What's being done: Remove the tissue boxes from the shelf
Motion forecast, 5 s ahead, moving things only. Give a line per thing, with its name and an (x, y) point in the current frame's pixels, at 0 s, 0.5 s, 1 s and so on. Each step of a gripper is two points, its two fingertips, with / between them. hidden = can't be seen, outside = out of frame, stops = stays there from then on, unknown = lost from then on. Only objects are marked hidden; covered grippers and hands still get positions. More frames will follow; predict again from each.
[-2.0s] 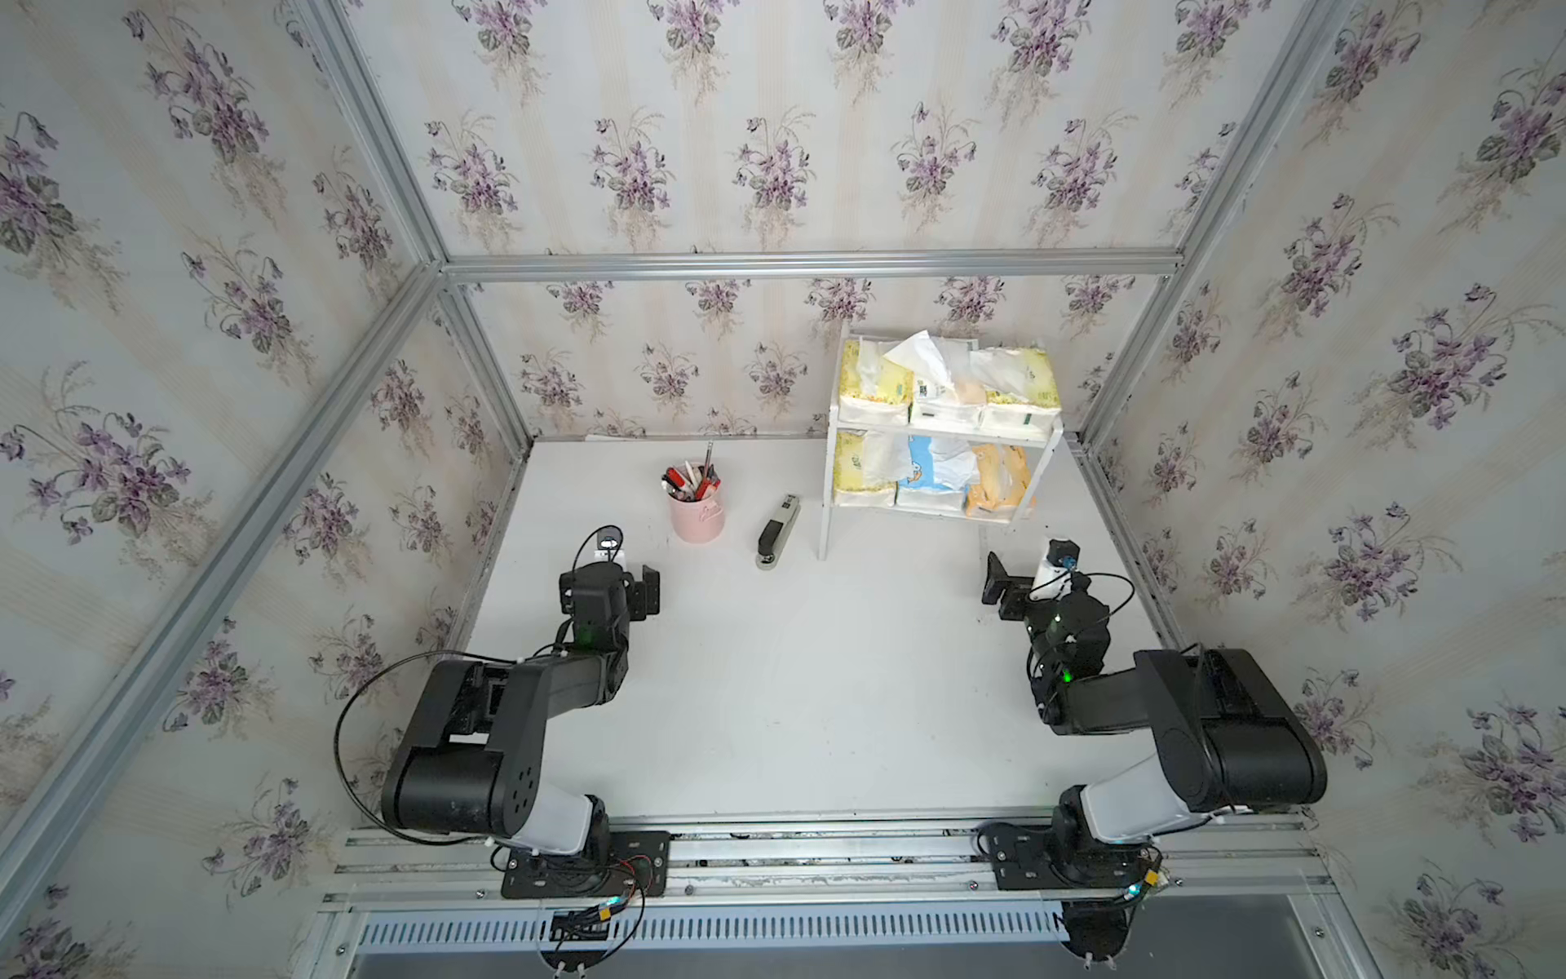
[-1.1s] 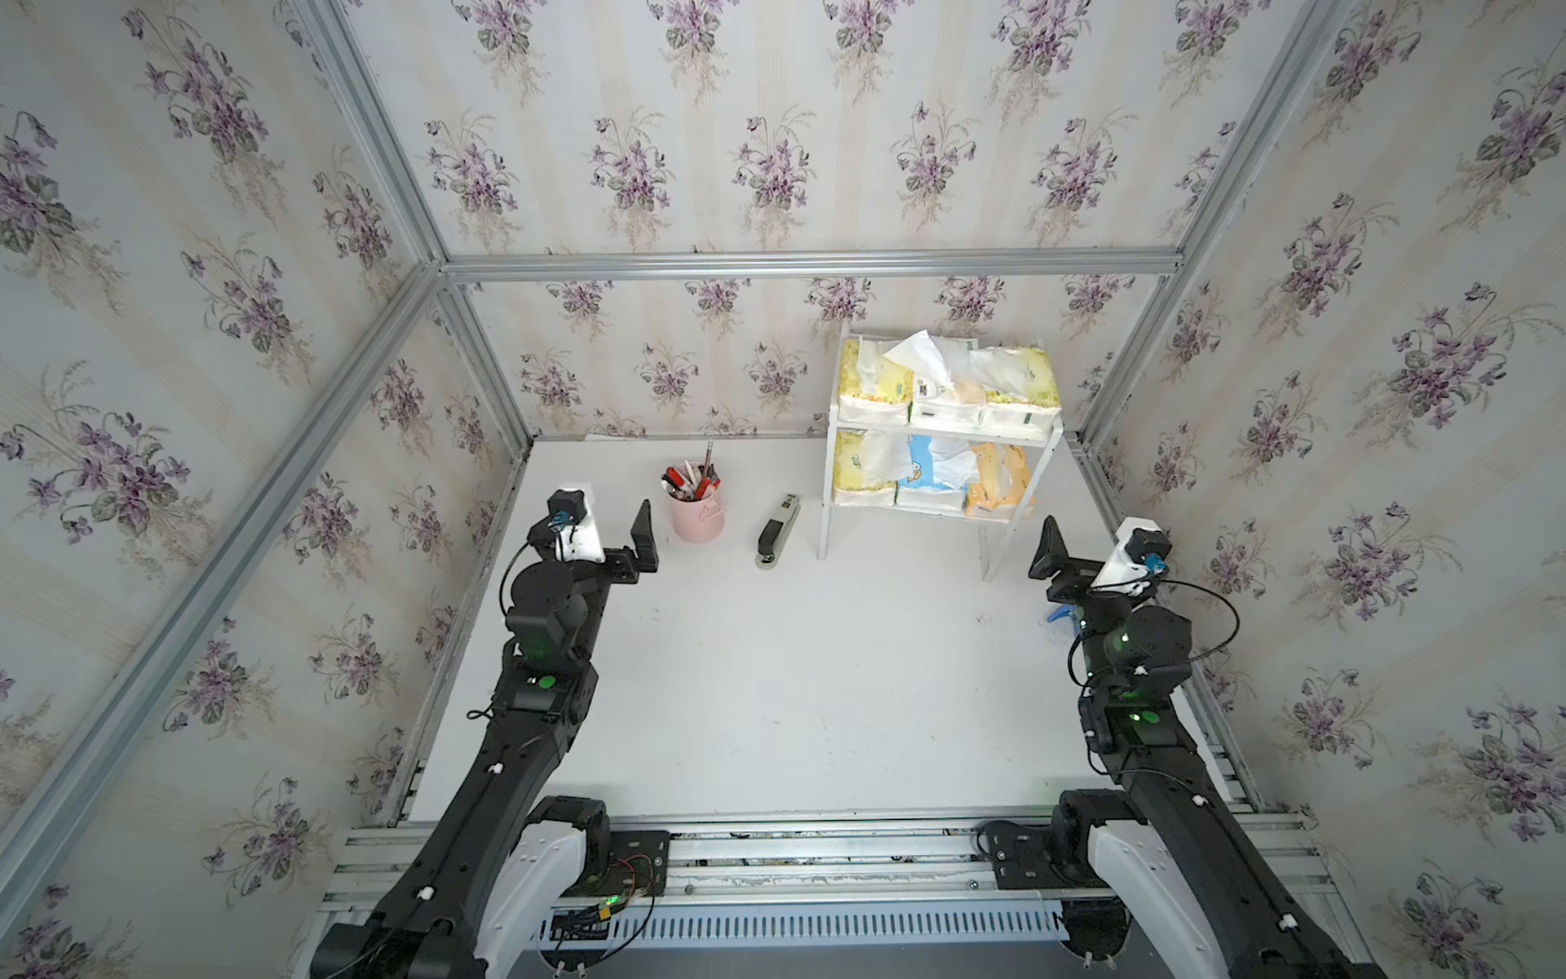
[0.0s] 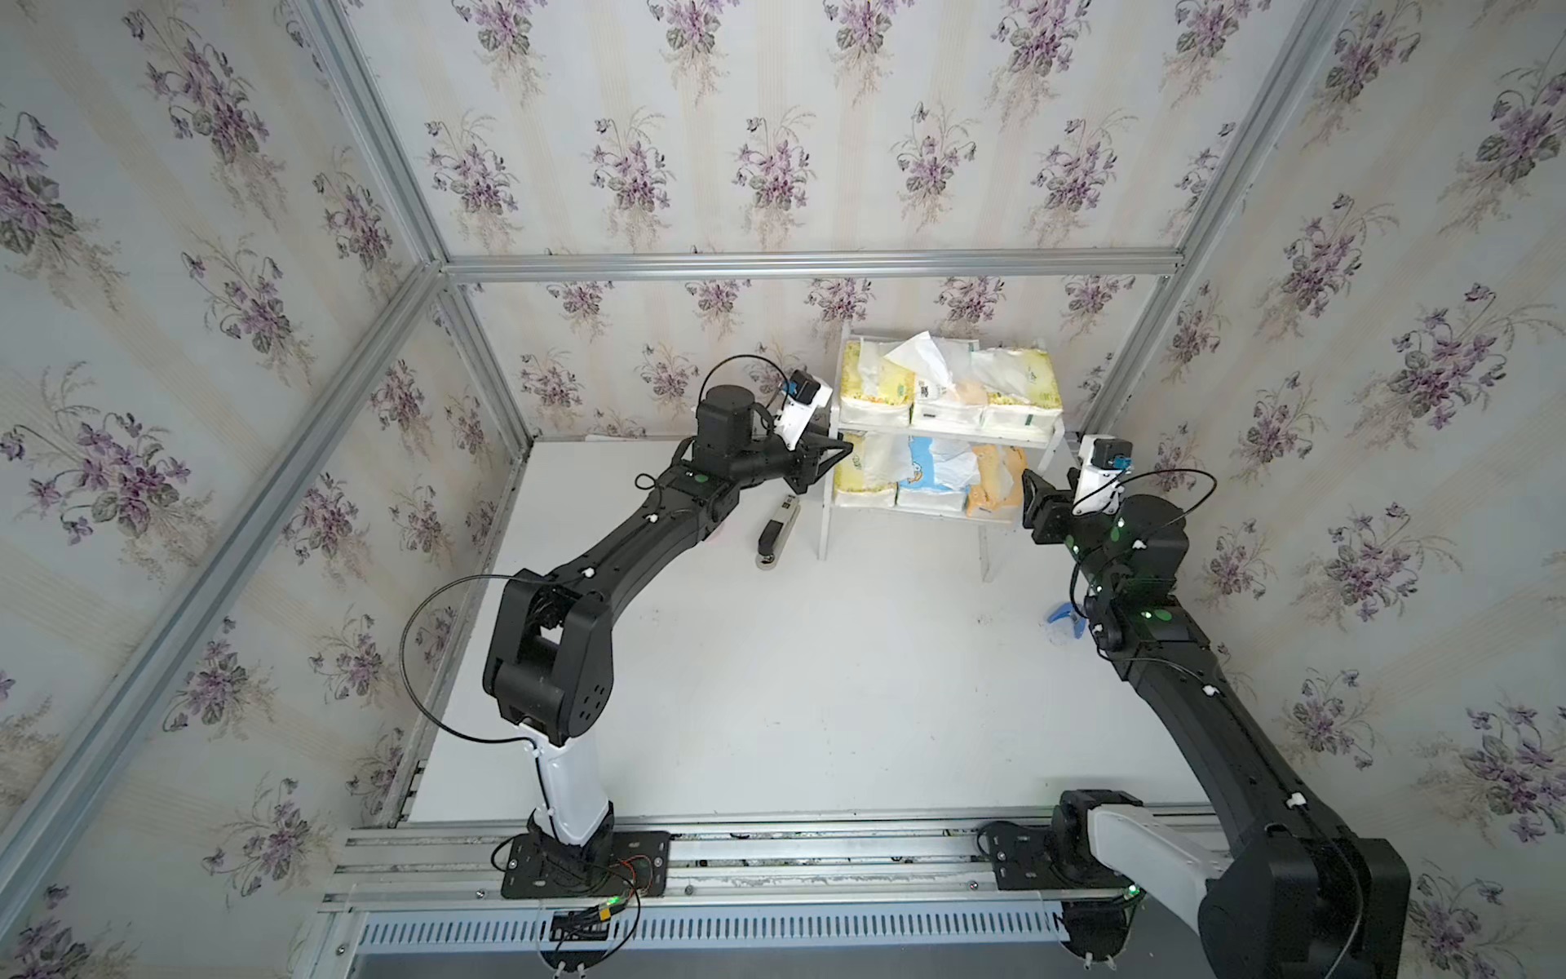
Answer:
white two-tier shelf: (940, 438) (935, 448) (896, 465) (875, 470) stops
white and green tissue pack: (944, 387) (940, 394) (903, 409) (880, 415) stops
yellow patterned tissue pack: (876, 382) (869, 392) (827, 409) (805, 415) stops
yellow and white tissue pack: (1020, 392) (1013, 394) (971, 404) (948, 412) stops
blue tissue pack: (935, 472) (930, 480) (896, 494) (877, 500) stops
pale yellow tissue pack: (866, 467) (861, 480) (827, 494) (809, 503) stops
orange tissue pack: (998, 480) (993, 485) (964, 497) (944, 503) stops
robot's left gripper: (844, 438)/(853, 448) (838, 452)/(842, 456) (799, 475)/(803, 479) (771, 483)/(778, 488) (731, 488)/(769, 515) (678, 521)/(734, 548) (647, 575)/(706, 578) (642, 604)/(699, 594) stops
robot's right gripper: (1027, 472)/(1069, 471) (1019, 468)/(1039, 467) (983, 484)/(996, 480) (950, 497)/(964, 490) (970, 512)/(1017, 496) (1004, 514)/(1062, 496) (969, 512)/(1032, 471) (917, 484)/(976, 425) (896, 487)/(922, 435) (877, 468)/(888, 439) (881, 462)/(894, 432)

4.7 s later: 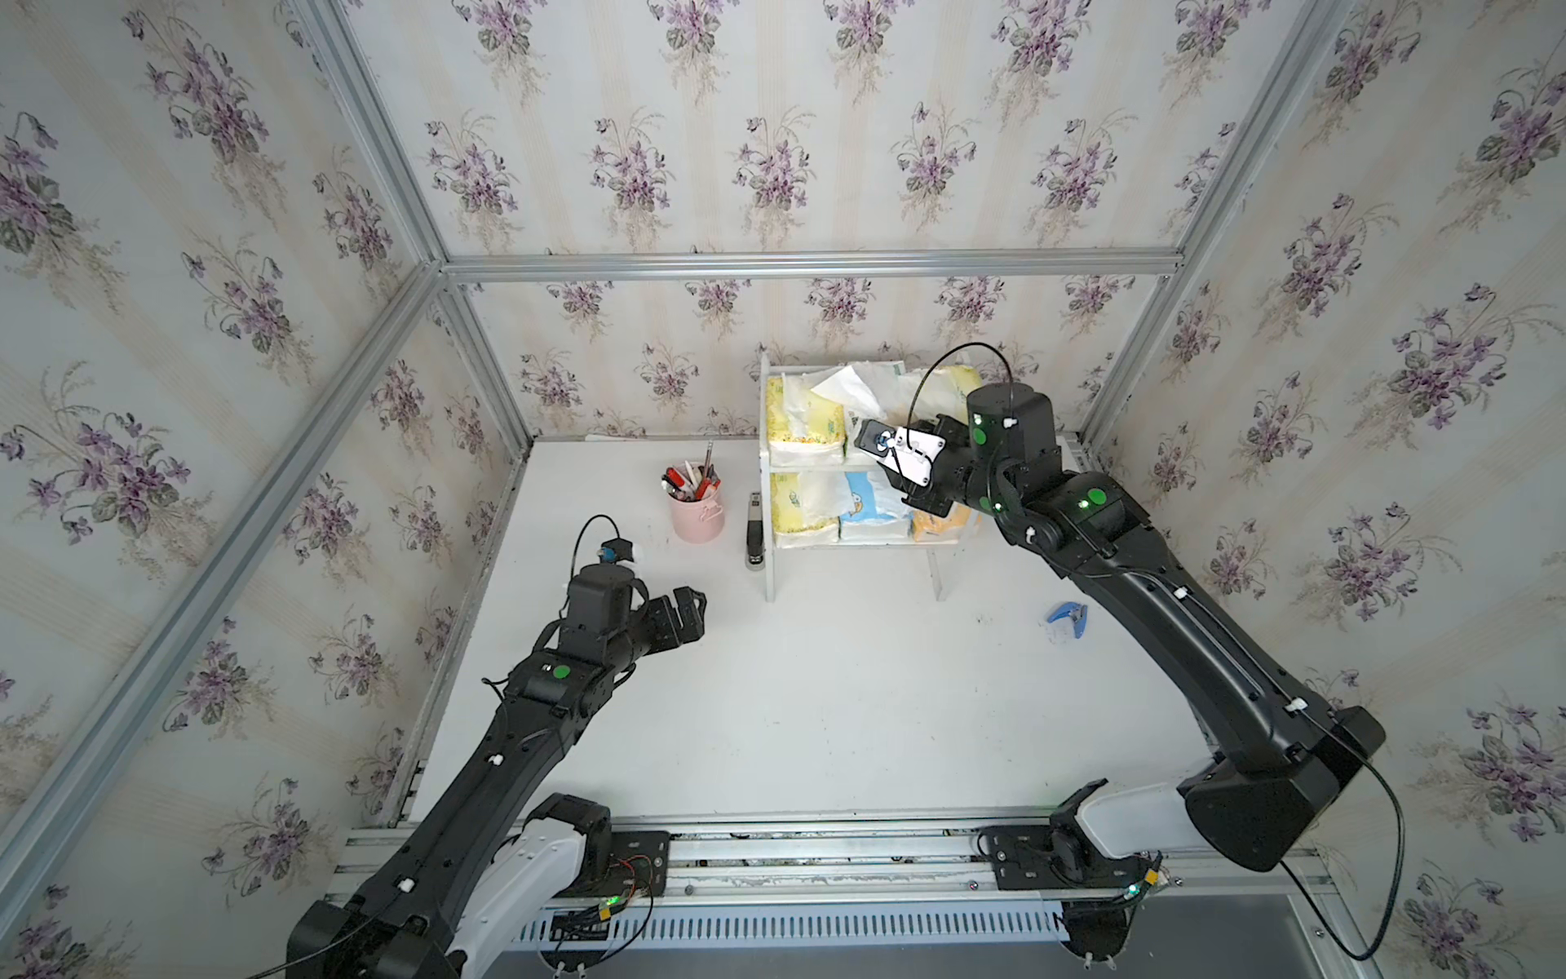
white and green tissue pack: (878, 416) (878, 413) (878, 410) (876, 404) (882, 390) (855, 443) (778, 597) (724, 653) (706, 667) stops
robot's left gripper: (648, 614)/(704, 600) (648, 611)/(705, 597) (648, 608)/(704, 593) (647, 598)/(704, 584) (635, 587)/(694, 574) (612, 589)/(676, 574) (587, 585)/(655, 568) (572, 585)/(642, 567) (570, 592)/(640, 575) (570, 593)/(641, 575) (583, 586)/(652, 571)
robot's right gripper: (881, 461)/(892, 434) (880, 459)/(894, 428) (878, 454)/(891, 423) (883, 441)/(885, 437) (903, 418)/(905, 415) (910, 453)/(912, 450) (824, 616)/(825, 612) (740, 669)/(741, 666) (721, 690)/(721, 687) (705, 714)/(707, 697) (711, 688)/(723, 643)

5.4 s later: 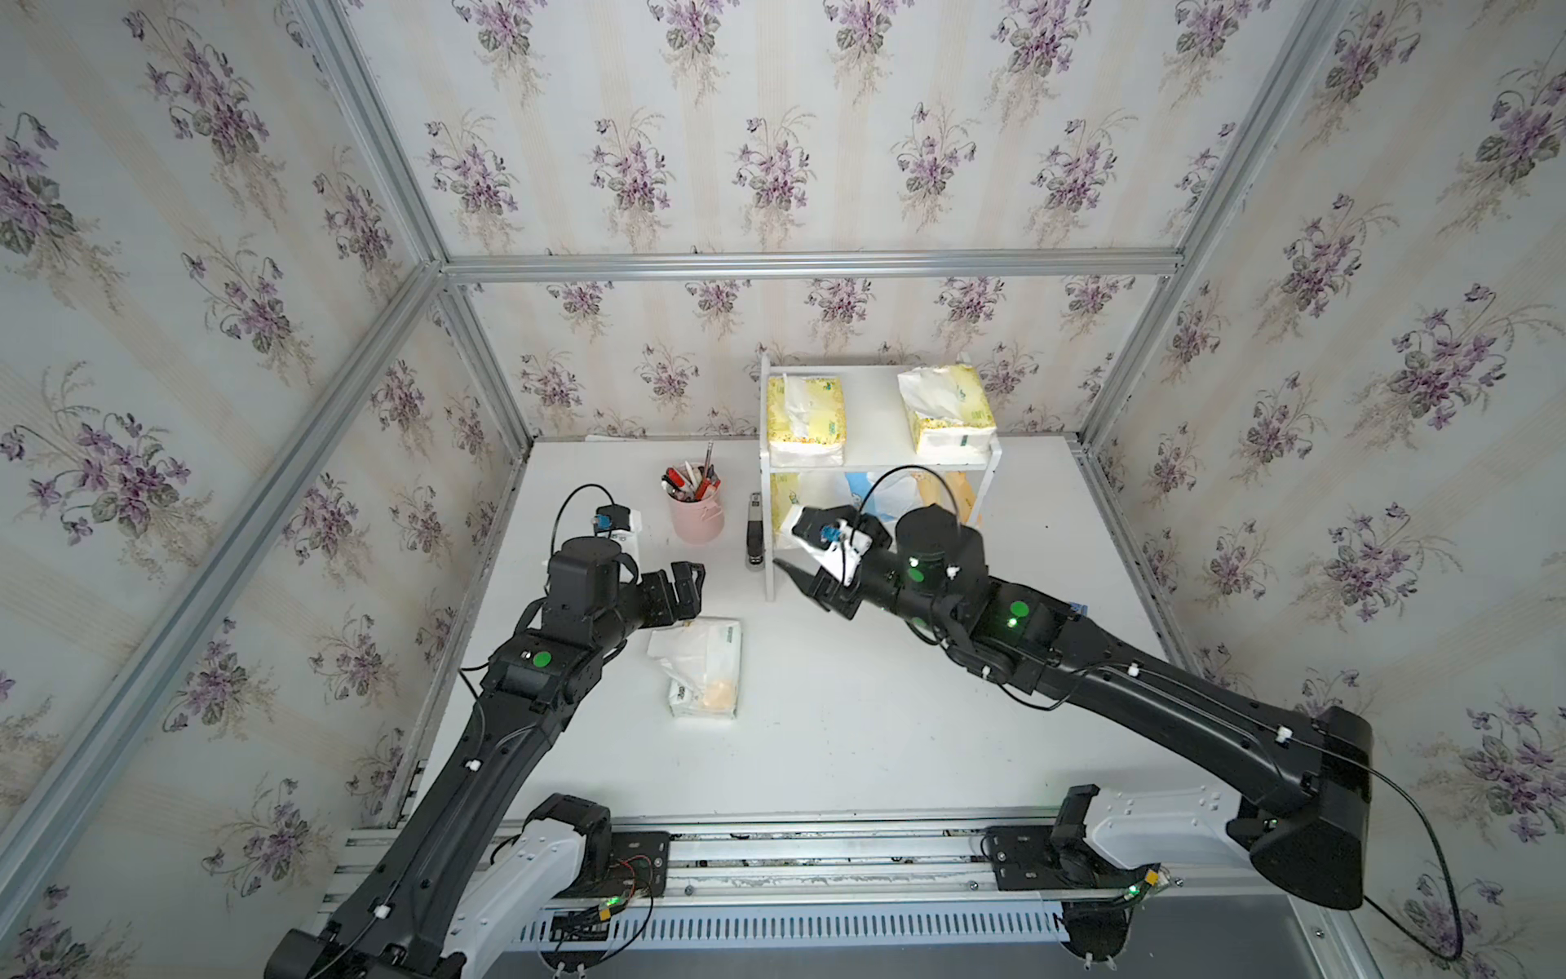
yellow patterned tissue pack: (805, 416) (805, 416) (805, 416) (805, 421) (812, 441) (822, 521) (814, 593) (801, 637) (785, 641) (782, 653) (780, 663)
robot's left gripper: (641, 577)/(702, 570) (657, 585)/(714, 578) (654, 593)/(712, 586) (651, 595)/(710, 588) (650, 593)/(709, 586) (646, 573)/(704, 567) (626, 562)/(687, 550) (620, 568)/(680, 551) (615, 571)/(676, 554) stops
robot's right gripper: (776, 559)/(802, 515) (822, 422)/(869, 401) (817, 414)/(859, 407) (820, 427)/(839, 425) (838, 444)/(842, 444) (849, 524)/(852, 522) (849, 615)/(851, 614) (824, 635)/(827, 635) (809, 635)/(811, 635) (803, 645)/(806, 645) (788, 659)/(812, 656)

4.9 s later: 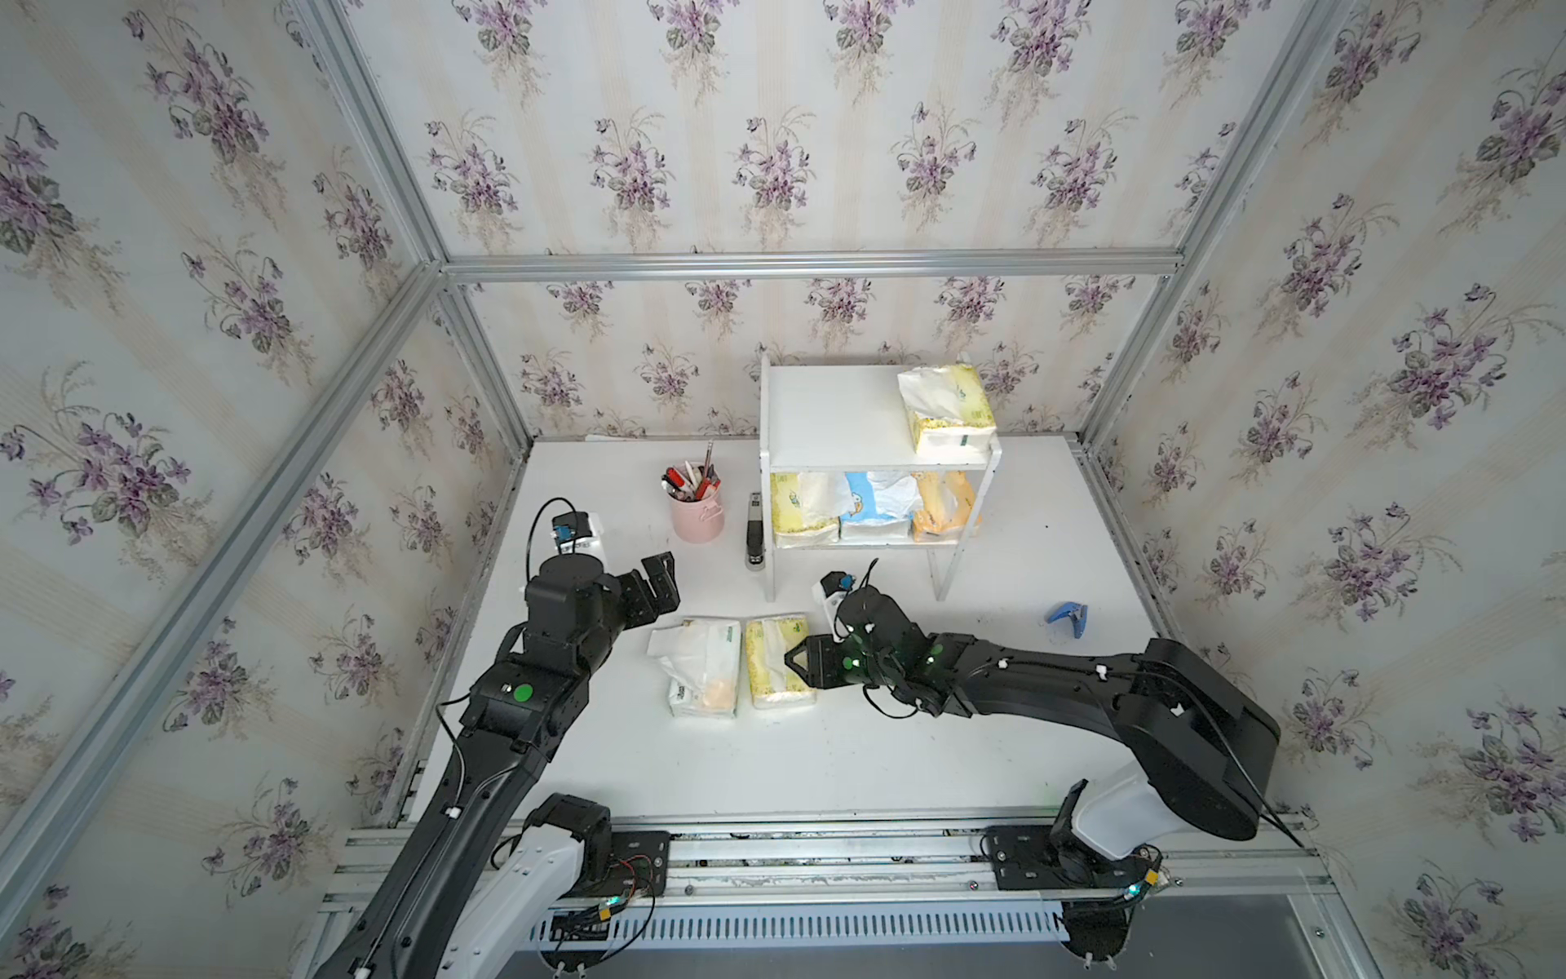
yellow and white tissue pack: (947, 414) (947, 414) (947, 414) (947, 414) (947, 414) (947, 414) (947, 409) (942, 404) (930, 404) (886, 441) (871, 450)
robot's left gripper: (607, 575)/(670, 558) (603, 575)/(667, 558) (649, 515)/(711, 520) (778, 463)/(831, 491) (865, 438)/(908, 465) (889, 411)/(923, 427) (898, 397)/(938, 413) (910, 409)/(932, 417) (911, 420)/(914, 421) (858, 464)/(861, 466) (838, 479)/(841, 482)
robot's right gripper: (787, 657)/(808, 655) (792, 673)/(820, 670) (779, 681)/(803, 676) (838, 587)/(869, 578) (931, 555)/(979, 547) (982, 553)/(1031, 554) (984, 554)/(1033, 558) (988, 556)/(1036, 561) (961, 542)/(1009, 543) (961, 481)/(982, 487) (907, 478)/(914, 489)

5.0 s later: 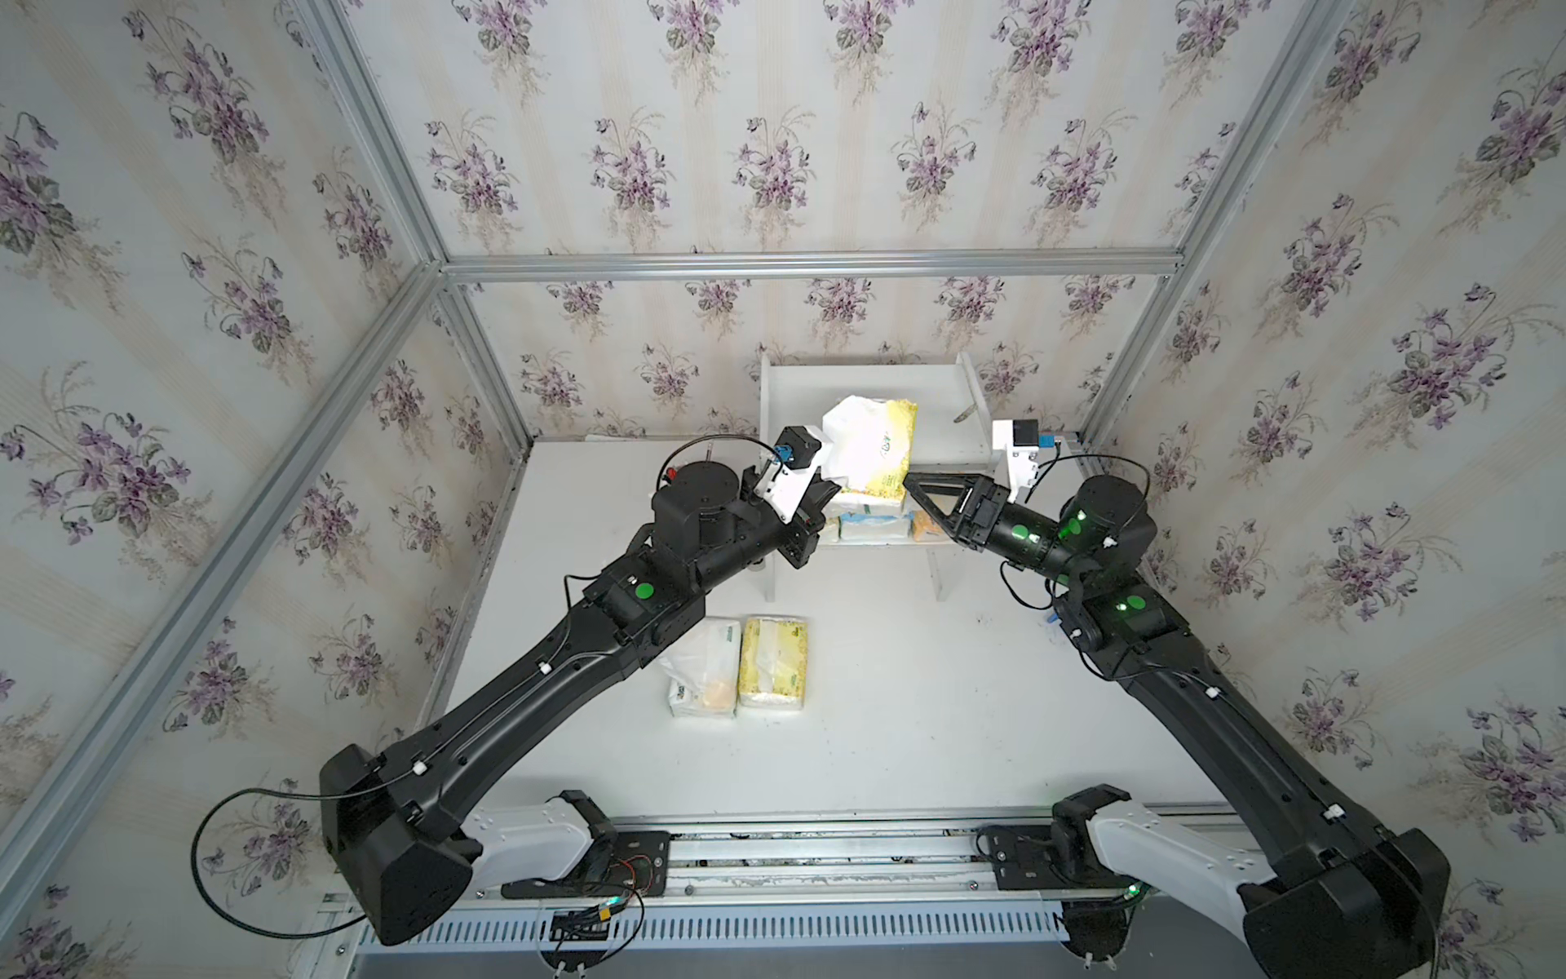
yellow and white tissue pack: (871, 450) (890, 461) (905, 493) (894, 588) (874, 660) (858, 670) (844, 675) stops
robot's left gripper: (838, 479)/(841, 482) (854, 486)/(856, 489) (861, 499)/(888, 554) (756, 511)/(814, 567) (663, 521)/(737, 540) (643, 528)/(719, 539) (646, 531)/(721, 541) (632, 531)/(708, 538) (606, 540)/(684, 542) (606, 542)/(684, 545) (604, 556)/(679, 554)
robot's right gripper: (907, 478)/(914, 489) (900, 476)/(903, 480) (917, 503)/(919, 503) (910, 599)/(914, 598) (888, 674)/(893, 677) (874, 679)/(879, 683) (854, 682)/(864, 690) (853, 670)/(870, 682) (861, 676)/(883, 687) (852, 674)/(872, 683) (871, 632)/(896, 631)

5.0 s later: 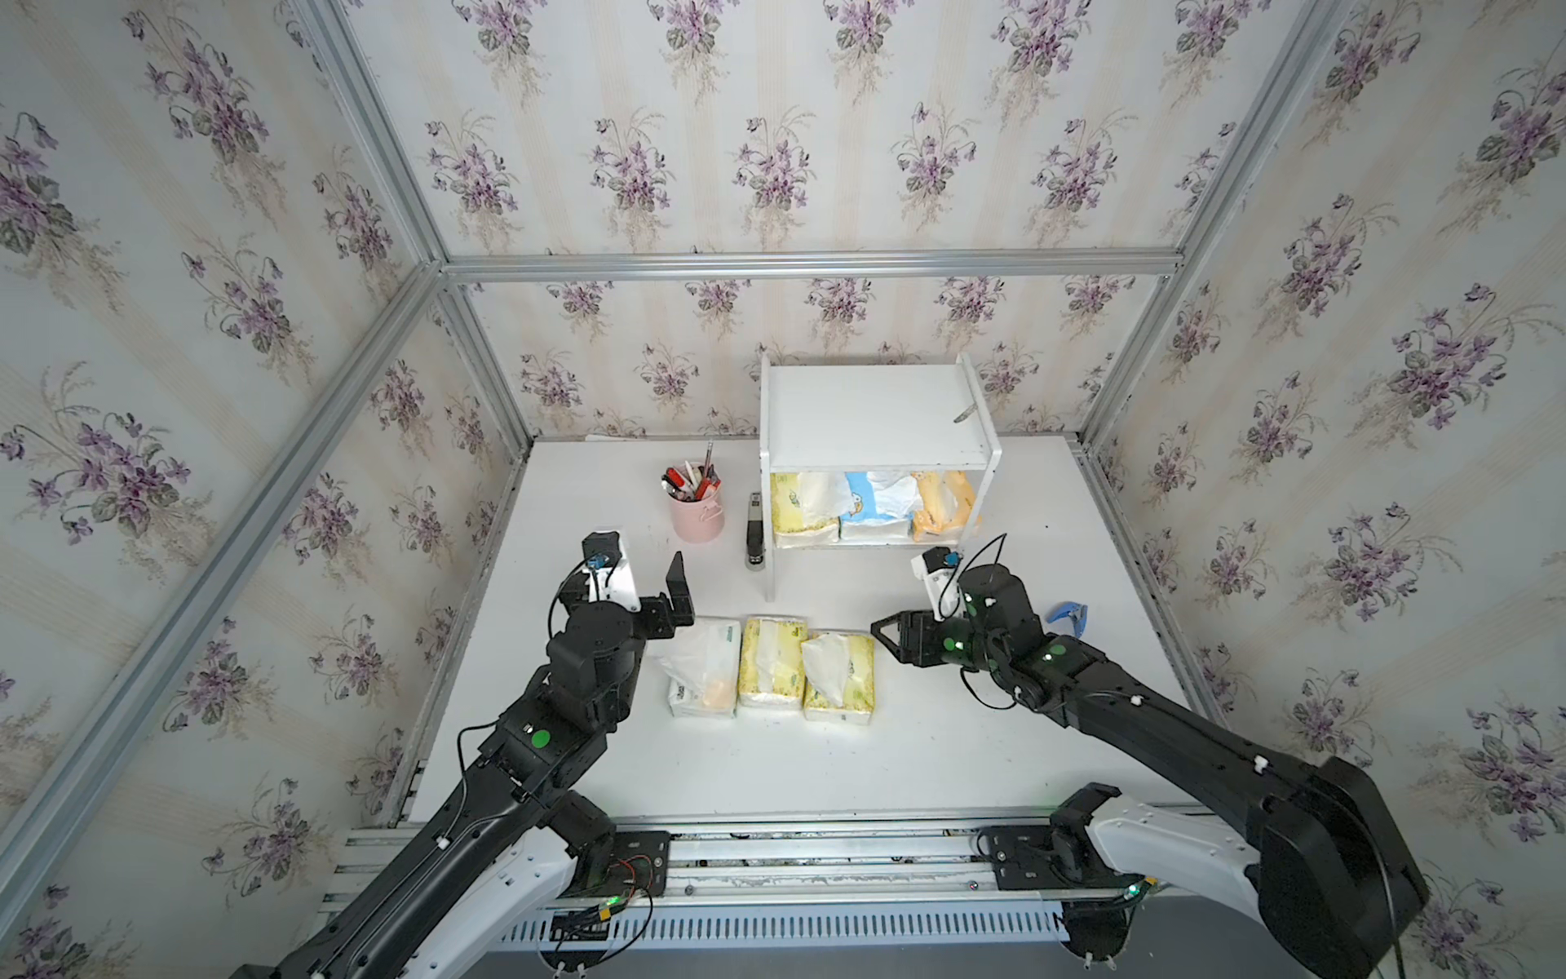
blue tissue pack: (876, 502) (876, 502) (876, 502) (876, 502) (877, 501) (878, 500) (879, 504) (881, 535) (877, 583) (865, 585) (861, 587)
robot's left gripper: (606, 559)/(680, 556) (625, 589)/(691, 580) (648, 596)/(711, 594) (649, 598)/(712, 598) (650, 597)/(713, 598) (647, 592)/(712, 593) (644, 584)/(710, 583) (671, 573)/(729, 561) (736, 601)/(775, 574) (791, 607)/(826, 577) (825, 592)/(843, 579)
robot's right gripper: (873, 628)/(898, 626) (861, 600)/(884, 570) (846, 578)/(858, 536) (857, 546)/(861, 513) (864, 541)/(865, 519) (870, 528)/(870, 525) (877, 527)/(878, 524) (882, 572)/(883, 569) (884, 622)/(886, 619) (868, 626)/(869, 622) (858, 626)/(859, 623)

